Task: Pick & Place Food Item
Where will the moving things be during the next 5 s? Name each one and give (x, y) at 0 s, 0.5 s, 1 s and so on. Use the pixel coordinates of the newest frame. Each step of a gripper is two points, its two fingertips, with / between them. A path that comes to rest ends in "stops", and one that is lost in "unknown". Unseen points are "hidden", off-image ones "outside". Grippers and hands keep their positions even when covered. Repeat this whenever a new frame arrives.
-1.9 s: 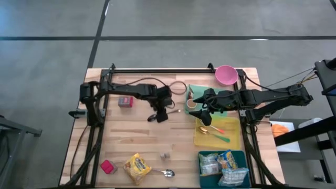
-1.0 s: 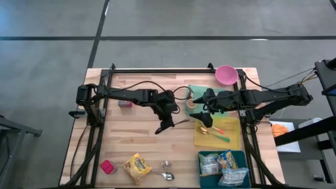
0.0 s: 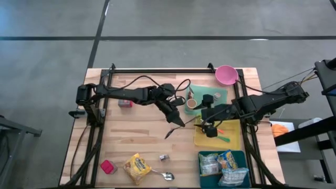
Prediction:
metal spoon: (181, 127) (180, 126) (178, 127) (178, 127) (178, 128) (179, 126) (179, 125) (180, 125) (185, 124) (198, 122) (208, 125)
robot's left gripper: (184, 127)/(184, 127) (184, 127)/(184, 127) (184, 128)/(184, 128) (184, 128)/(184, 128) (184, 128)/(184, 128) (185, 125)/(185, 125) (185, 125)/(185, 125) (185, 123)/(186, 124) (185, 111)/(185, 113) (173, 99)/(172, 104) (164, 99)/(164, 104)
robot's right gripper: (194, 125)/(193, 110) (192, 119)/(191, 115) (192, 121)/(192, 120) (193, 121)/(192, 118) (193, 121)/(192, 116) (192, 122)/(192, 116) (192, 121)/(192, 121) (192, 124)/(192, 123) (201, 125)/(201, 125) (213, 126)/(213, 126) (221, 134)/(221, 134)

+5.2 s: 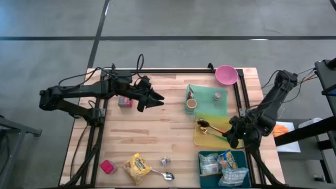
robot's left gripper: (164, 99)/(164, 104) (165, 99)/(164, 104) (165, 99)/(164, 104) (165, 99)/(164, 104) (164, 100)/(164, 105) (162, 101)/(163, 106) (140, 99)/(144, 104) (135, 97)/(137, 105) (131, 104)/(133, 111) (128, 98)/(131, 106) (123, 102)/(125, 110)
robot's right gripper: (222, 135)/(222, 135) (223, 133)/(223, 133) (220, 134)/(220, 134) (219, 136)/(220, 135) (216, 138)/(222, 134) stops

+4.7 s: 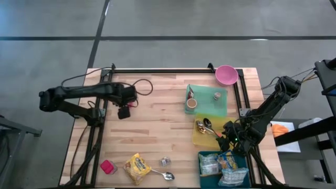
clear container with pink lid: (125, 102) (125, 102) (125, 102) (125, 102) (126, 102) (127, 102) (128, 102) (128, 102) (129, 103) (131, 107) (139, 111)
robot's left gripper: (125, 100)/(127, 108) (124, 101)/(126, 111) (122, 98)/(125, 109) (124, 94)/(126, 106) (125, 96)/(127, 107) (127, 97)/(128, 108) (127, 100)/(130, 111) (129, 100)/(131, 110) (128, 102)/(130, 109) (130, 106)/(132, 110) (141, 113)/(143, 116)

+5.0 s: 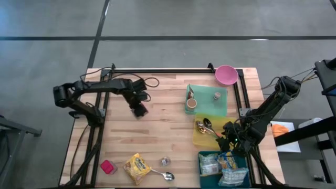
clear container with pink lid: (139, 111) (151, 118) (160, 123) (162, 125) (161, 126) (160, 127) (160, 127) (160, 127) (162, 127) (162, 126) (162, 124)
yellow tray: (215, 132) (215, 132) (214, 132) (209, 132) (206, 132) stops
robot's left gripper: (141, 113)/(143, 116) (158, 117)/(159, 121) (163, 124)/(165, 128) (163, 125)/(165, 128) (163, 127)/(164, 131) (162, 128)/(164, 132) (163, 128)/(164, 132) (163, 129)/(164, 132) (164, 129)/(165, 132) (165, 126)/(166, 129) (166, 125)/(167, 128)
robot's right gripper: (216, 140)/(221, 134) (216, 140)/(221, 134) (215, 139)/(221, 134) (209, 133)/(214, 131) (208, 136)/(211, 133) (212, 132)/(212, 128) (211, 123)/(212, 119) (209, 123)/(209, 118) (204, 118)/(204, 113) (191, 119)/(191, 115) (175, 122)/(175, 117)

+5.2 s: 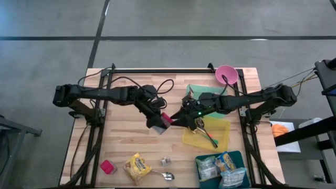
clear container with pink lid: (163, 123) (162, 124) (162, 124) (164, 124) (174, 116) (192, 105) (205, 99) (205, 95) (201, 94) stops
robot's left gripper: (166, 125)/(166, 128) (166, 126)/(166, 129) (166, 126)/(166, 129) (166, 125)/(165, 131) (165, 120)/(165, 127) (162, 111)/(164, 119) (158, 105)/(160, 114) (154, 105)/(157, 114) (154, 107)/(156, 117) (149, 110)/(151, 120) (148, 111)/(149, 121)
robot's right gripper: (171, 124)/(170, 118) (165, 125)/(166, 120) (166, 125)/(166, 121) (167, 125)/(167, 121) (176, 119)/(178, 115) (193, 106)/(197, 103) (208, 103)/(213, 101) (204, 96)/(211, 96) (197, 94)/(204, 93) stops

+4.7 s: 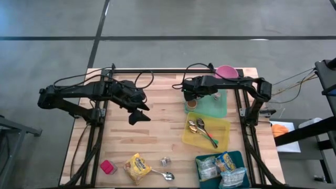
robot's left gripper: (149, 110)/(150, 120) (147, 111)/(149, 121) (145, 113)/(146, 123) (137, 131)/(136, 141) (133, 149)/(136, 157) (134, 151)/(139, 160) (134, 152)/(138, 161) (134, 154)/(138, 163) (134, 154)/(138, 163) (136, 156)/(138, 162) (136, 157)/(137, 161)
robot's right gripper: (196, 94)/(203, 92) (194, 94)/(202, 92) (196, 94)/(206, 92) (199, 101)/(208, 98) (204, 120)/(210, 115) (206, 127)/(210, 121) (211, 132)/(215, 125) (214, 136)/(217, 129) (212, 137)/(214, 131) stops

